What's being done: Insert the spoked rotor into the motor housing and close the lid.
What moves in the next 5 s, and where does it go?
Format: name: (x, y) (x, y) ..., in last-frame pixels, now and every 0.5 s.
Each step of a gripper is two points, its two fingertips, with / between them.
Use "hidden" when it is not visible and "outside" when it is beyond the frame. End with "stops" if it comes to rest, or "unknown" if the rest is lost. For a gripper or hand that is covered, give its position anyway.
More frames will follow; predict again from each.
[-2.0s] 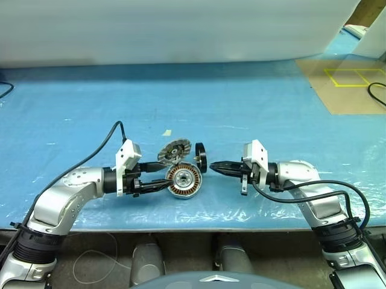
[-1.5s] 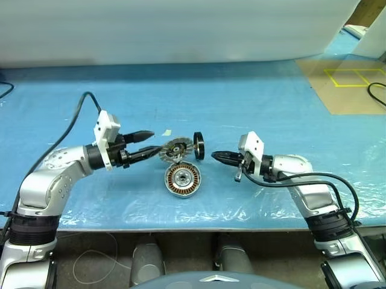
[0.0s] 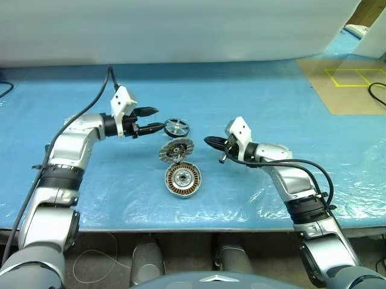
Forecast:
left gripper: (166, 125)/(159, 110) (169, 126)/(164, 111) (175, 127)/(171, 112) (175, 128)/(172, 113) (176, 128)/(174, 114) (180, 135)/(179, 122) (179, 132)/(177, 122) (170, 127)/(166, 119) (171, 120)/(167, 108) (174, 126)/(171, 111) (176, 131)/(172, 118)
right gripper: (204, 140)/(205, 138) (206, 142)/(207, 140) (208, 144)/(209, 142) (209, 149)/(210, 147) (210, 151)/(212, 149) (212, 154)/(213, 152) (213, 153)/(215, 151) (212, 151)/(213, 149) (211, 147)/(212, 145) (213, 149)/(214, 147) (213, 151)/(215, 149)

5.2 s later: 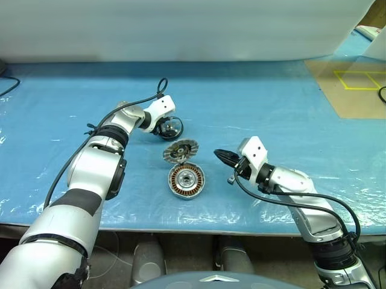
spoked rotor with black rim: (171, 128) (170, 126) (174, 123) (176, 121) (176, 121) (175, 122) (181, 125) (185, 129) stops
left gripper: (176, 133)/(173, 121) (175, 130)/(171, 122) (174, 120)/(170, 112) (175, 117)/(172, 110) (176, 123)/(173, 114) (177, 128)/(175, 119) (179, 129)/(176, 120) (180, 128)/(177, 120) (181, 125)/(178, 118) (188, 125)/(185, 115) (191, 131)/(188, 121)

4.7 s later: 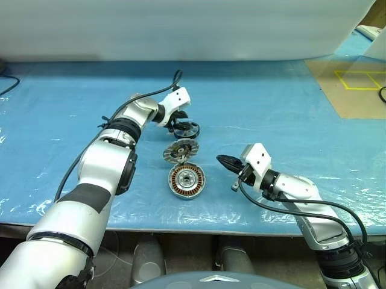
spoked rotor with black rim: (186, 131) (186, 131) (186, 131) (185, 131) (182, 131) (177, 122) (171, 108) (165, 93) (173, 131) (180, 151) (176, 166)
left gripper: (191, 128)/(189, 117) (191, 133)/(188, 123) (189, 134)/(186, 124) (188, 137)/(185, 128) (184, 136)/(182, 127) (179, 126)/(177, 118) (172, 110)/(171, 103) (165, 95)/(165, 88) (169, 134)/(171, 125) (178, 156)/(177, 144) (174, 171)/(173, 160)
right gripper: (216, 158)/(217, 156) (216, 158)/(217, 157) (216, 158)/(217, 157) (216, 158)/(217, 156) (215, 158)/(217, 156) (216, 159)/(217, 157) (216, 161)/(217, 160) (217, 164)/(218, 162) (217, 163)/(218, 161) (215, 167)/(217, 166) (212, 167)/(213, 166)

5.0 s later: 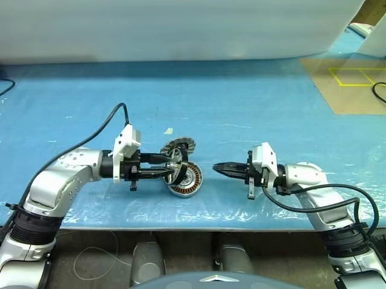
spoked rotor with black rim: (176, 166) (176, 168) (177, 171) (178, 173) (180, 175) stops
left gripper: (174, 171)/(173, 160) (175, 173)/(174, 162) (175, 174)/(174, 164) (177, 175)/(175, 163) (179, 173)/(175, 157) (183, 172)/(180, 162) (186, 172)/(185, 170) (187, 171)/(186, 168) (175, 150)/(174, 147) (157, 116)/(156, 114) (180, 123)/(179, 120)
right gripper: (212, 167)/(213, 166) (212, 167)/(213, 165) (211, 167)/(213, 165) (211, 167)/(212, 165) (211, 167)/(212, 165) (210, 168)/(212, 165) (210, 168)/(211, 166) (210, 168)/(211, 166) (207, 168)/(208, 166) (205, 169)/(206, 167) (210, 177)/(211, 175)

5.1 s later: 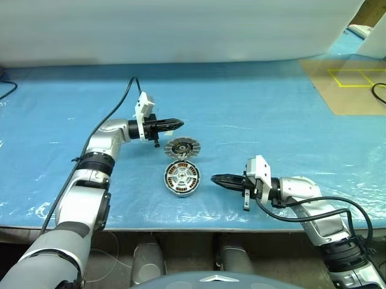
round silver motor lid: (182, 148) (186, 151) (185, 167) (185, 176) (184, 176) (184, 176) (182, 176) stops
left gripper: (184, 124)/(183, 122) (198, 138)/(198, 135) (200, 158)/(199, 156) (199, 174)/(199, 171) (196, 170)/(195, 165) (190, 179)/(187, 157) (182, 167)/(178, 154) (174, 175)/(173, 171) (168, 180)/(167, 177) (162, 181)/(161, 179) (157, 182)/(155, 179)
right gripper: (210, 179)/(212, 177) (215, 180)/(216, 178) (215, 179)/(216, 178) (215, 179)/(217, 177) (215, 178)/(216, 176) (214, 175)/(215, 173) (213, 174)/(214, 172) (211, 172)/(213, 170) (200, 174)/(203, 165) (187, 177)/(192, 158) (177, 179)/(183, 155)

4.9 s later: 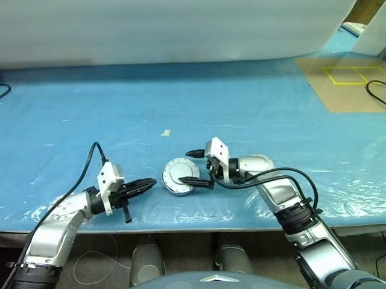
left gripper: (157, 182)/(156, 179) (155, 181)/(154, 179) (154, 181)/(153, 179) (154, 181)/(153, 179) (154, 180)/(153, 178) (162, 164)/(161, 163) (165, 165)/(164, 163) (168, 166)/(167, 163) (171, 166)/(170, 164) stops
right gripper: (178, 179)/(185, 154) (174, 180)/(179, 158) (170, 181)/(175, 161) (167, 180)/(173, 160) (166, 180)/(171, 160) (168, 181)/(173, 160) (170, 181)/(176, 159) (172, 180)/(179, 157) (177, 174)/(187, 153) (188, 170)/(195, 165) (191, 170)/(196, 173)

